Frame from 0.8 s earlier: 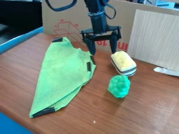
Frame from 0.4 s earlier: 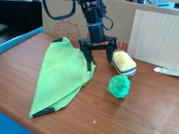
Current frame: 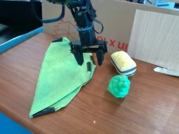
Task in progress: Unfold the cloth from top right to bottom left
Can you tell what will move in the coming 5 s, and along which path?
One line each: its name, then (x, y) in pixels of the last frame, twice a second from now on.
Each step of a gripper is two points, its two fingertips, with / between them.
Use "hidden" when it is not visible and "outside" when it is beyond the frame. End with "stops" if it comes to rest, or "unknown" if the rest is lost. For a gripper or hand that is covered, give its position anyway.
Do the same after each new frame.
green cloth with black taped corners: (62, 75) (62, 75) (62, 75) (62, 75) (63, 75) (63, 75) (60, 75) (57, 75) (53, 75) (48, 74) (42, 73)
orange toy carrot: hidden hidden hidden hidden hidden hidden hidden hidden (41, 59) (27, 60) (14, 60)
black robot gripper: (81, 66)/(100, 66) (81, 66)/(99, 66) (81, 66)/(98, 67) (81, 66)/(94, 66) (81, 66)/(89, 65) (80, 65)/(84, 64) (65, 64)/(67, 62) (46, 61)/(48, 60) (34, 60)/(37, 58) outside outside

